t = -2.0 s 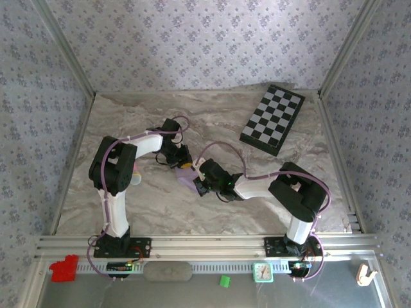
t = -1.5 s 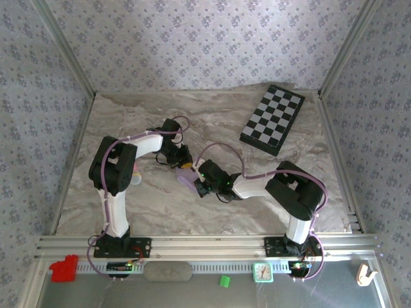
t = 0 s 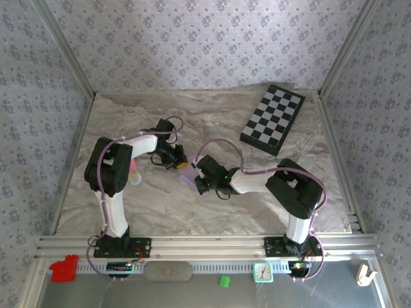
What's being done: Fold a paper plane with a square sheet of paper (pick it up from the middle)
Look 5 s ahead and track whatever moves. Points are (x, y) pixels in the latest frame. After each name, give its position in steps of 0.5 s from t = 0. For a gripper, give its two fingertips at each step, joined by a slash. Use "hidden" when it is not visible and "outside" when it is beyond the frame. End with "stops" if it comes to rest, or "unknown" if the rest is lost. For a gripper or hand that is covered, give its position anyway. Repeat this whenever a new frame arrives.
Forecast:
robot's left gripper: (185, 166)/(186, 165) (186, 166)/(186, 165) (186, 165)/(187, 165) (186, 165)/(187, 165) (186, 165)/(187, 165) (183, 158)/(185, 156) (186, 173)/(188, 171) (189, 178)/(190, 177) (187, 182)/(188, 181) stops
robot's right gripper: (199, 180)/(199, 180) (199, 180)/(199, 180) (200, 180)/(200, 180) (199, 180)/(199, 180) (199, 180)/(199, 180) (199, 180)/(199, 180) (197, 180)/(197, 180) (197, 180)/(197, 180) (197, 180)/(197, 180) (197, 180)/(197, 180) (193, 174)/(198, 173)

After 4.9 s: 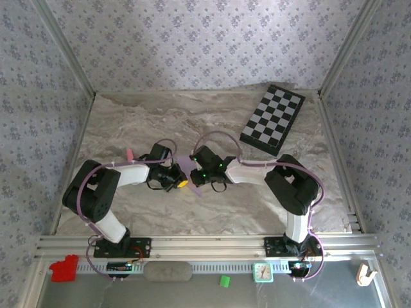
robot's right gripper: (195, 178)/(196, 177) (193, 176)/(197, 175) (192, 187)/(194, 187) (193, 190)/(195, 189) (194, 190)/(195, 190) (194, 192)/(196, 192) (202, 199)/(204, 199) (195, 189)/(196, 189) stops

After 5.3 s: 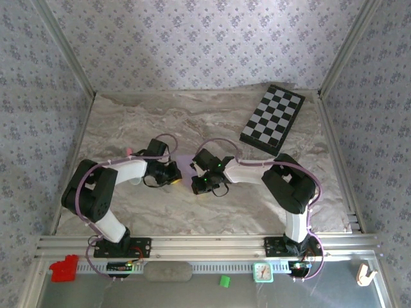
robot's left gripper: (179, 179)/(180, 179) (172, 168)/(173, 167) (184, 175)/(185, 174) (181, 177)/(181, 177) (181, 176)/(181, 176) (181, 176)/(181, 176) (181, 176)/(181, 176) (176, 162)/(182, 157) (172, 175)/(179, 167) (175, 176)/(181, 169) (176, 178)/(182, 171)
robot's right gripper: (196, 191)/(196, 191) (196, 191)/(196, 191) (196, 191)/(196, 191) (195, 190)/(195, 190) (188, 184)/(188, 184) (190, 186)/(190, 186) (201, 195)/(201, 195) (196, 180)/(198, 180) (193, 178)/(196, 178) (196, 180)/(199, 180) (197, 179)/(200, 179)

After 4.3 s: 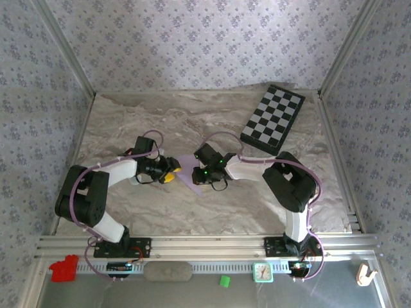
robot's left gripper: (174, 176)/(180, 169) (176, 177)/(182, 170) (177, 177)/(182, 172) (182, 175)/(186, 170) (184, 173)/(187, 169) (185, 171)/(185, 171) (183, 170)/(183, 170) (181, 172)/(181, 172) (182, 171)/(182, 170) (182, 170)/(183, 170) (172, 168)/(175, 164)
robot's right gripper: (196, 180)/(199, 179) (196, 180)/(199, 180) (197, 179)/(200, 179) (197, 179)/(200, 179) (197, 178)/(200, 178) (196, 178)/(200, 178) (200, 172)/(209, 170) (194, 183)/(201, 178) (191, 181)/(198, 176) (193, 181)/(197, 178) (193, 181)/(195, 179)

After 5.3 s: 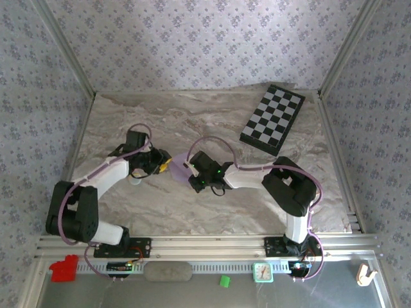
robot's left gripper: (167, 165)/(171, 160) (173, 174)/(175, 171) (176, 180)/(178, 178) (177, 180)/(179, 179) (178, 180)/(179, 179) (177, 180)/(178, 179) (178, 176)/(180, 173) (180, 178)/(184, 174) (181, 178)/(185, 173) stops

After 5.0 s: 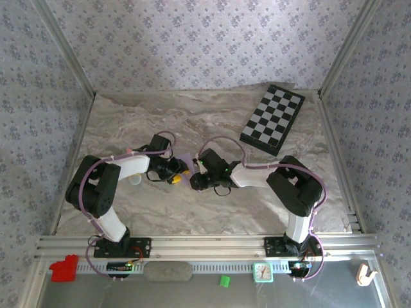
robot's right gripper: (193, 183)/(197, 182) (190, 181)/(195, 180) (191, 181)/(193, 180) (193, 181)/(193, 181) (193, 180)/(193, 180) (193, 179)/(193, 179) (193, 179)/(194, 179) (196, 176)/(199, 176) (195, 180)/(199, 180) stops

